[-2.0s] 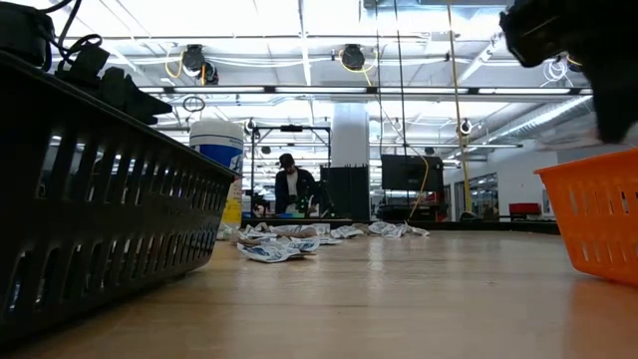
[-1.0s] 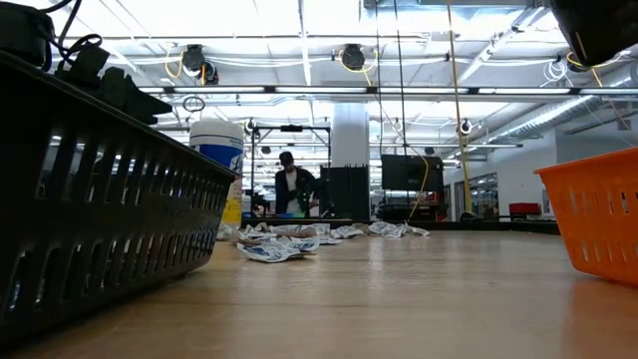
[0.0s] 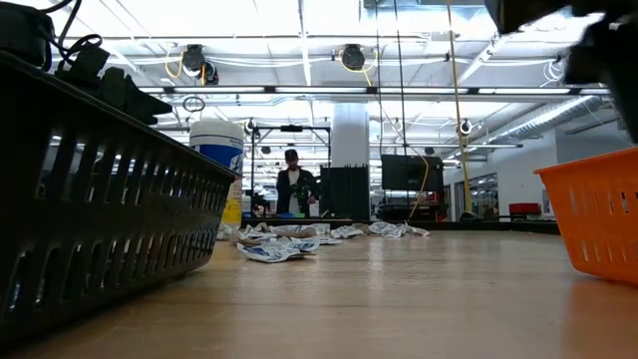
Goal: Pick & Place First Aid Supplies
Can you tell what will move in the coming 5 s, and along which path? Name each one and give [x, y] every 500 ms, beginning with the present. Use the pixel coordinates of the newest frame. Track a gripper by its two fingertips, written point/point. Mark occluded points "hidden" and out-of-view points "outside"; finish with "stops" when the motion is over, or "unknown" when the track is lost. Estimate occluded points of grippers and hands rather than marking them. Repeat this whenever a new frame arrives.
white first aid packet: [416, 230] [416, 230] [416, 230] [416, 230] [416, 230] [416, 230] [420, 226] [426, 203] [441, 175] [477, 149] [584, 100]
robot's right gripper: outside [528, 108]/[515, 119] [436, 144]/[444, 146] [417, 154]/[429, 154] [412, 183]/[424, 183] [413, 219]/[425, 219] [416, 231]/[424, 230] [429, 199]/[429, 199] [446, 170]/[446, 170] [480, 150]/[480, 150] [604, 102]/[604, 102]

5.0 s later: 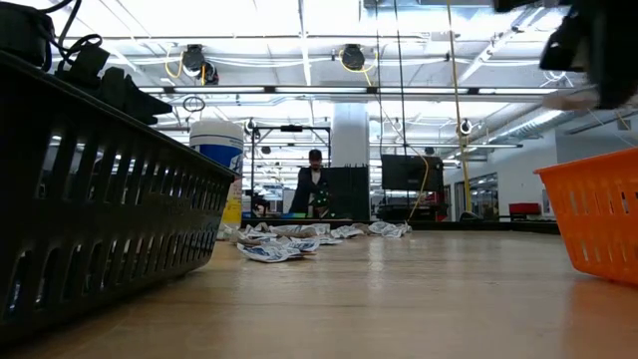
white first aid packet: [584, 100] [633, 118] hidden hidden hidden hidden hidden hidden hidden hidden hidden
white first aid packet: [393, 231] [393, 231] [393, 231] [393, 231] [393, 231] [393, 231] [393, 231] [393, 231] [393, 231] [391, 230] [409, 213]
robot's right gripper: [604, 102]/[604, 102] outside outside outside [624, 62]/[569, 103] [432, 126]/[433, 142] [392, 156]/[407, 161] [381, 166]/[400, 172] [379, 213]/[400, 217] [379, 228]/[397, 231] [396, 219]/[397, 220]

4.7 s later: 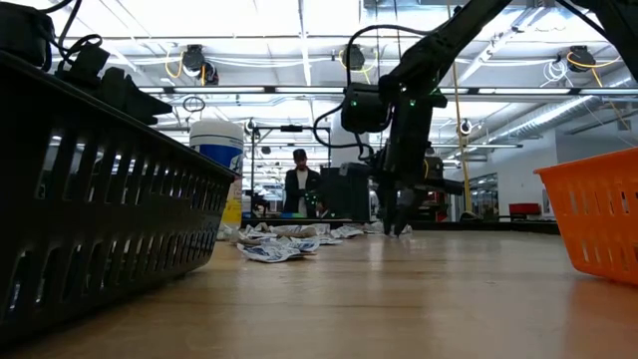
white first aid packet: [391, 230] [421, 202] [451, 176] [485, 155] [513, 139] hidden hidden hidden hidden hidden hidden
robot's right gripper: [387, 230]/[394, 231] [407, 201]/[408, 201] [458, 173]/[458, 173] [472, 162]/[472, 162] [559, 130]/[559, 131] outside outside outside [595, 105]/[524, 134] [447, 153]/[419, 161] [407, 167]/[393, 167]

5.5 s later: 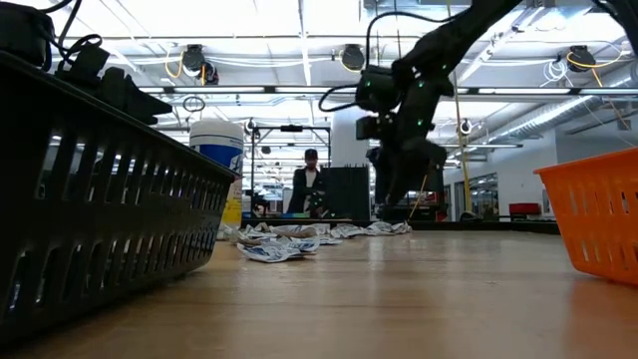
white first aid packet: [376, 229] [376, 220] [376, 210] [397, 183] [450, 128] [492, 85] hidden hidden hidden hidden hidden
robot's right gripper: [386, 201]/[376, 198] [384, 234]/[374, 230] [383, 233]/[383, 233] [384, 186]/[384, 186] [411, 140]/[411, 140] [551, 75]/[551, 75] outside outside outside outside/[592, 118] [495, 103]/[464, 123]

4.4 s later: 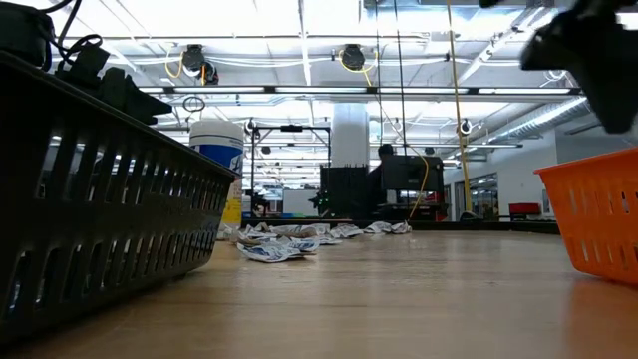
white first aid packet: [398, 228] [398, 228] [398, 228] [398, 228] [398, 228] [398, 228] [401, 227] [403, 192] [429, 143] [517, 83] [620, 38]
white first aid packet: [403, 227] [403, 227] [403, 227] [403, 227] [403, 227] [403, 227] [422, 228] stops
robot's right gripper: outside/[618, 130] [531, 87]/[492, 113] [414, 147]/[404, 153] [405, 163]/[400, 163] [395, 195]/[387, 193] [396, 228]/[385, 225] [389, 229]/[388, 229] [388, 187]/[388, 187] [407, 158]/[408, 158] [484, 102]/[484, 102] outside

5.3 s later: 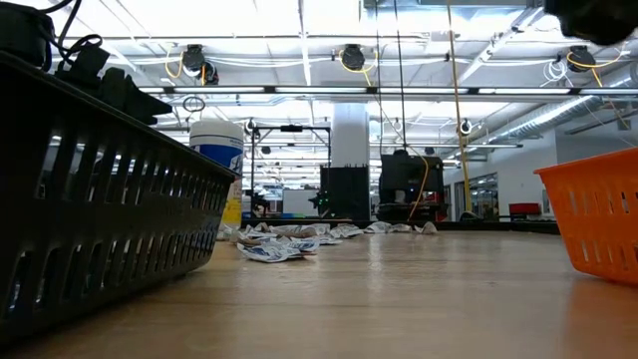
white first aid packet: [427, 228] [427, 228] [427, 228] [427, 228] [427, 228] [427, 228] [427, 228] [424, 227] [410, 218] [404, 200] [417, 174]
robot's right gripper: outside outside [634, 165]/outside [503, 126]/[532, 135] [417, 156]/[436, 159] [404, 167]/[420, 169] [414, 192]/[429, 192] [421, 225]/[437, 226] [411, 224]/[411, 224] [405, 194]/[405, 194] [424, 163]/[424, 163]

